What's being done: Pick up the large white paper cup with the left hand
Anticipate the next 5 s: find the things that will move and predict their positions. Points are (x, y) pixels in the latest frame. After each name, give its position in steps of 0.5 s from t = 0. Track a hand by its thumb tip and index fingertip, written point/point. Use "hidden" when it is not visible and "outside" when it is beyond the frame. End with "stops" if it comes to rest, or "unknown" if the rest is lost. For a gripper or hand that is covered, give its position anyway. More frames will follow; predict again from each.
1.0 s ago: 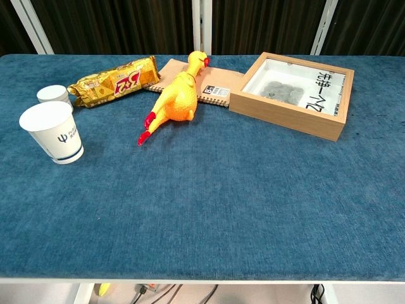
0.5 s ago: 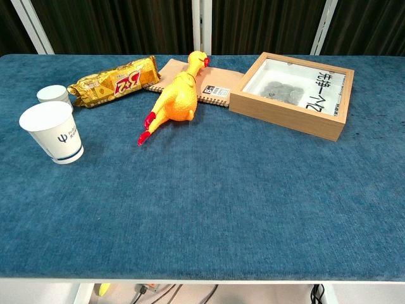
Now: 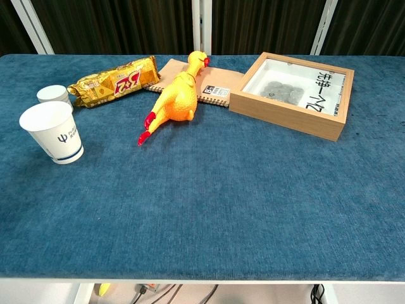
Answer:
large white paper cup: (54, 132) (54, 132) (54, 132) (54, 131) (60, 126) (66, 124) (56, 141) (52, 146) (52, 146) (52, 146) (51, 149)
left robot hand: outside (33, 152)/(86, 77) (42, 154)/(89, 96) (45, 151)/(79, 112) (54, 141)/(75, 108) (64, 140)/(79, 101) (58, 160)/(76, 113) (51, 160)/(75, 85) (72, 171)/(107, 119) (76, 172)/(106, 134) (78, 172)/(94, 144)

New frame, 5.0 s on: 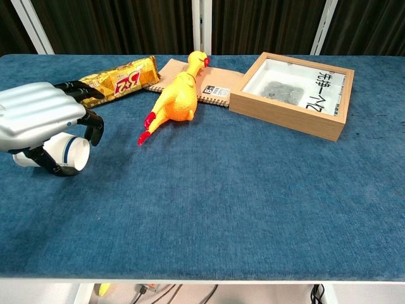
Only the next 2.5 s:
large white paper cup: (51, 149) (78, 141) (70, 98) (56, 114) (54, 124) (51, 128)
left robot hand: (78, 172)/(94, 144) (105, 153)/(115, 123) (74, 83)/(76, 61) (59, 99)/(59, 80) (57, 111)/(57, 92) (53, 110)/(56, 82)

